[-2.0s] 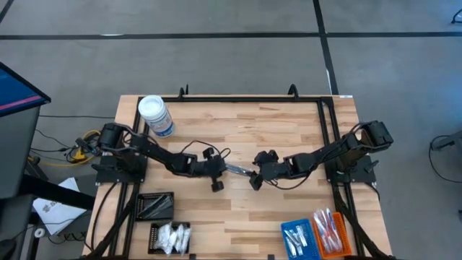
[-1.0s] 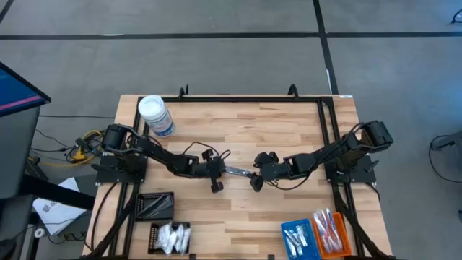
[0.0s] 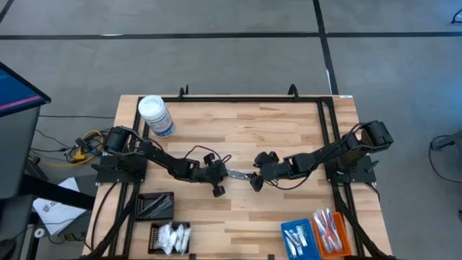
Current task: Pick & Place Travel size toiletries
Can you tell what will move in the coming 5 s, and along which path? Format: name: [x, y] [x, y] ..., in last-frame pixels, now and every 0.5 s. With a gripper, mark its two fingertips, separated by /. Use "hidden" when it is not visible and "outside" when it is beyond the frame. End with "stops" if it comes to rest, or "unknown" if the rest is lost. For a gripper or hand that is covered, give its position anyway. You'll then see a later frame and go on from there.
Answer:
robot's right gripper: [247, 174]/[253, 166] [247, 174]/[253, 166] [247, 176]/[253, 167] [241, 180]/[247, 173] [241, 181]/[246, 173] [241, 177]/[247, 169] [240, 177]/[246, 169] [239, 174]/[245, 167] [238, 175]/[244, 167] [239, 176]/[244, 168] [239, 179]/[244, 171]

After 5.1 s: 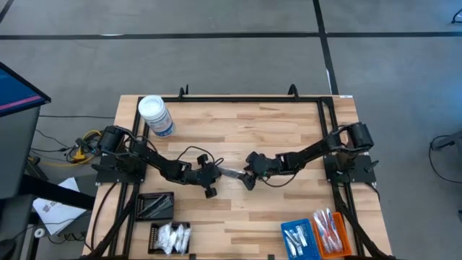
dark plastic-wrapped toiletry: [231, 173] [230, 174] [229, 175] [229, 177] [230, 170] [228, 174] [228, 182] [230, 191] [227, 194] [226, 194] [224, 193]
robot's left gripper: [221, 176]/[221, 176] [221, 176]/[221, 176] [221, 176]/[221, 176] [220, 175]/[220, 175] [218, 177]/[218, 177] [206, 176]/[206, 176] [205, 186]/[205, 186] [210, 187]/[210, 193] [222, 186]/[222, 198] [223, 190]/[222, 200] [222, 192]/[221, 196]
robot's right gripper: [238, 177]/[244, 169] [228, 183]/[232, 175] [230, 187]/[234, 178] [234, 182]/[234, 182] [234, 175]/[234, 175] [229, 178]/[229, 178] [233, 184]/[233, 184] [236, 192]/[236, 192] [229, 196]/[229, 196] [226, 194]/[226, 194] [224, 194]/[224, 194]

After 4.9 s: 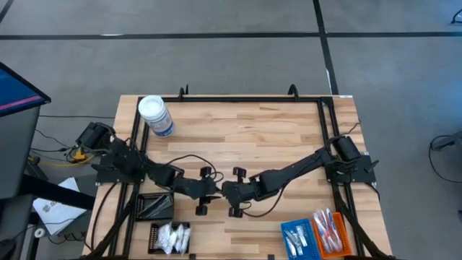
dark plastic-wrapped toiletry: [224, 193] [223, 194] [218, 194] [195, 194] [166, 202] [158, 207] [158, 206] [157, 206] [157, 205] [156, 205] hidden
robot's left gripper: [222, 192]/[221, 197] [221, 193]/[221, 194] [216, 197]/[216, 197] [193, 193]/[193, 193] [166, 207]/[166, 207] [151, 210]/[151, 210] [154, 205]/[154, 205] [153, 203]/[156, 207] [157, 202]/[159, 206] [171, 195]/[172, 200] [189, 200]/[190, 206]
robot's right gripper: [225, 194]/[225, 194] [224, 194]/[224, 193] [222, 201]/[223, 191] [223, 202]/[223, 188] [221, 195]/[222, 181] [221, 195]/[221, 182] [220, 195]/[220, 182] [220, 195]/[220, 182] [220, 195]/[220, 181] [222, 193]/[222, 180] [230, 198]/[230, 184]

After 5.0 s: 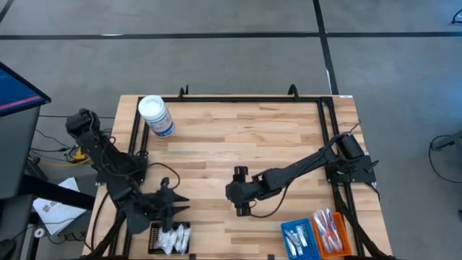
robot's left gripper: [189, 200]/[190, 206] [197, 195]/[199, 200] [201, 191]/[203, 197] [202, 191]/[203, 197] [202, 191]/[203, 197] [202, 191]/[203, 197] [202, 191]/[203, 197] [202, 190]/[204, 196] [222, 182]/[223, 186] [232, 166]/[232, 166] [201, 148]/[201, 149]
robot's right gripper: [230, 198]/[230, 184] [245, 181]/[246, 168] [268, 162]/[269, 149] [276, 162]/[276, 149] [282, 154]/[283, 142] [286, 147]/[289, 136] [287, 156]/[287, 144] stops

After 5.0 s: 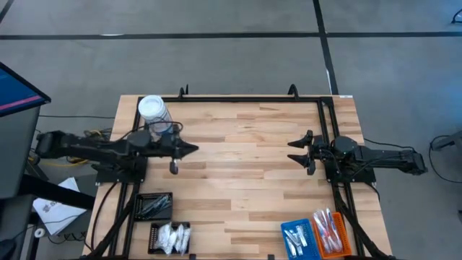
robot's left gripper: [201, 148]/[201, 149] [186, 149]/[186, 149] [187, 153]/[187, 153] [189, 156]/[189, 156] [190, 159]/[190, 159] [184, 155]/[184, 155] [184, 155]/[184, 156] [186, 157]/[186, 157] stops

